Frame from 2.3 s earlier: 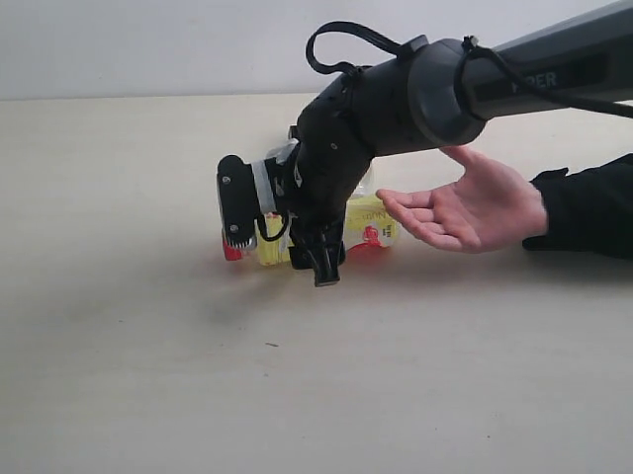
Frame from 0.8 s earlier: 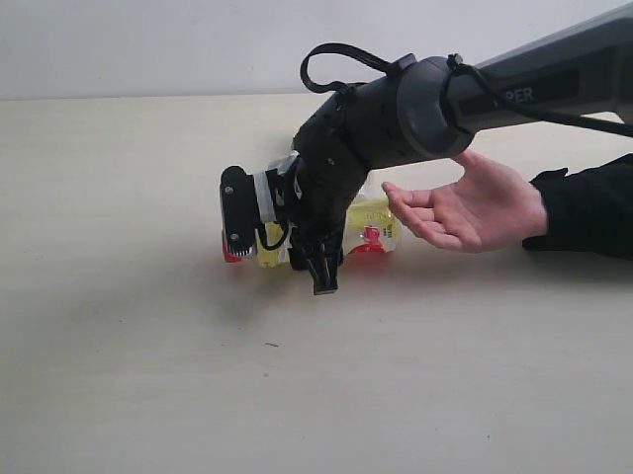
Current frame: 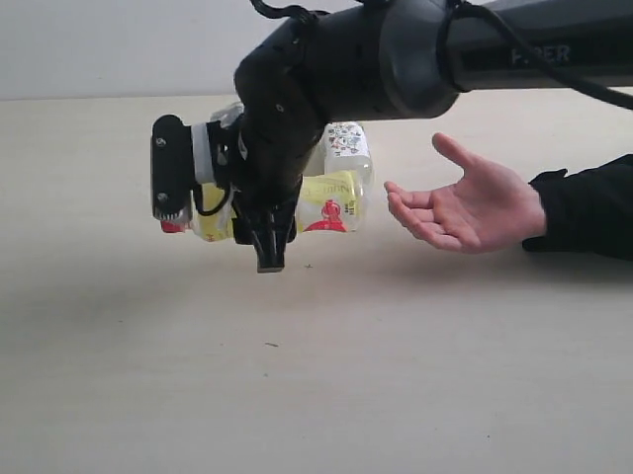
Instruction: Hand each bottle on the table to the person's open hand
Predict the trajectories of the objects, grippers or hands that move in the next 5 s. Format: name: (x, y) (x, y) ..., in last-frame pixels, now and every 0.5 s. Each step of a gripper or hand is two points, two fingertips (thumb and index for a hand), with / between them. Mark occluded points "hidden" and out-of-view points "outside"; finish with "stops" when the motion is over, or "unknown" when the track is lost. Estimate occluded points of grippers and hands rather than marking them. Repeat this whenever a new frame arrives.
yellow bottle with red cap: (266, 208) (259, 194) (331, 179) (445, 171) (494, 193) (485, 207) (483, 209) (473, 210) (477, 192) hidden hidden
person's hand: (436, 137)/(386, 185) (434, 140)/(385, 187) (432, 144)/(383, 188) (434, 146)/(383, 189) (436, 147)/(386, 190) (446, 150)/(390, 188) (454, 151)/(396, 180) (460, 158)/(401, 175) (473, 144)/(406, 153) outside outside
robot's right gripper: (256, 243)/(251, 186) (219, 217)/(256, 163) (243, 185)/(304, 141) (415, 171)/(484, 143) (439, 181)/(506, 167) (437, 203)/(493, 191) (436, 201)/(491, 190) (429, 203)/(497, 189) (446, 131)/(523, 117) outside outside

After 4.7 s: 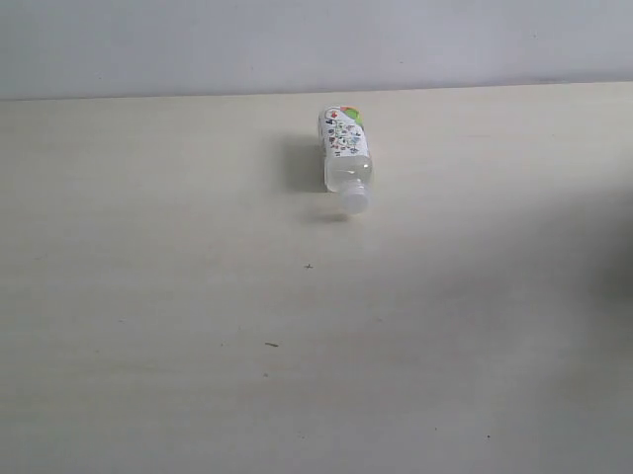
person's hand: outside outside outside outside outside (559, 24)/(505, 39) (457, 101)/(386, 143) (442, 128)/(372, 171) stops
robot's left gripper: outside outside outside outside outside outside outside outside outside (236, 85)/(299, 84) (314, 119)/(374, 116)

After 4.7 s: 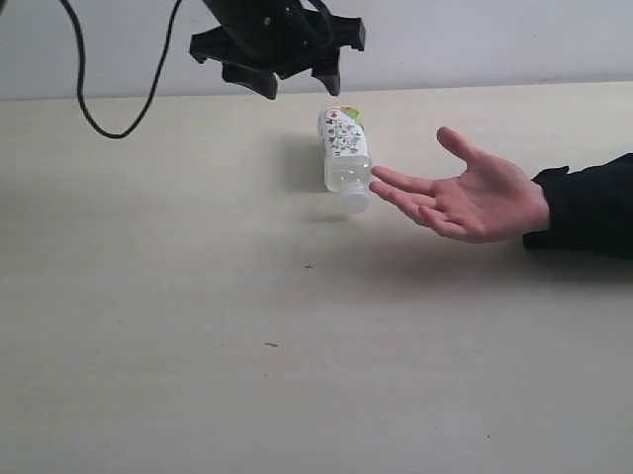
person's hand: (441, 130)/(373, 170) (441, 131)/(373, 171) (441, 132)/(373, 171) (440, 135)/(375, 173) (441, 136)/(376, 175) (441, 138)/(377, 176) (441, 139)/(377, 176) (440, 141)/(378, 177) stops
robot's left gripper: (275, 96)/(336, 93) (318, 132)/(376, 129) (337, 135)/(371, 137) (318, 157)/(401, 155) (313, 157)/(396, 151) (312, 158)/(391, 151) (308, 174)/(384, 171) (305, 171)/(381, 171) (317, 171)/(367, 169) (318, 170)/(365, 171) (312, 171)/(373, 172)

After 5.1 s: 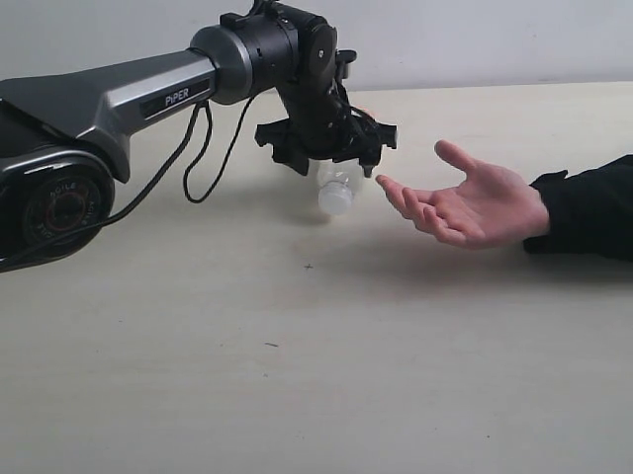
clear bottle with white label: (343, 158) (343, 157) (327, 123) (322, 89) (334, 102) (404, 155) (496, 163) (487, 178) (484, 197) (490, 215) (492, 217)
person's hand: (438, 144)/(377, 178) (438, 144)/(377, 178) (438, 145)/(377, 178) (438, 146)/(377, 177) (438, 146)/(378, 177) (438, 147)/(379, 178) (440, 149)/(383, 182) (443, 155)/(390, 188) (448, 163)/(398, 197) (453, 172)/(406, 205) (456, 174)/(408, 207)
robot's left gripper: (310, 174)/(371, 176) (318, 180)/(364, 183) (311, 151)/(359, 155) (286, 109)/(340, 118) (264, 121)/(332, 137) (335, 217)/(422, 234) (497, 233)/(595, 221) (447, 206)/(523, 189) (460, 247)/(531, 230) (464, 248)/(534, 234) (467, 254)/(537, 238)

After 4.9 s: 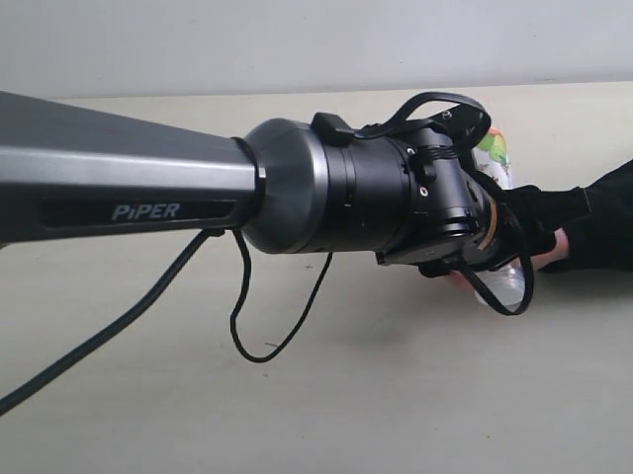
clear bottle with white label: (492, 216) (493, 219) (493, 218) (492, 213) (525, 178) (591, 114) hidden hidden hidden hidden hidden
person's hand: (455, 174)/(408, 206) (459, 175)/(409, 207) (462, 171)/(407, 202) (465, 163)/(403, 193) (476, 135)/(452, 146) (494, 89)/(556, 62) outside outside outside outside outside
robot's left gripper: (466, 253)/(536, 238) (461, 256)/(547, 237) (461, 250)/(553, 233) (458, 210)/(557, 190) (483, 84)/(490, 83) (162, 27)/(163, 27) outside outside outside outside outside

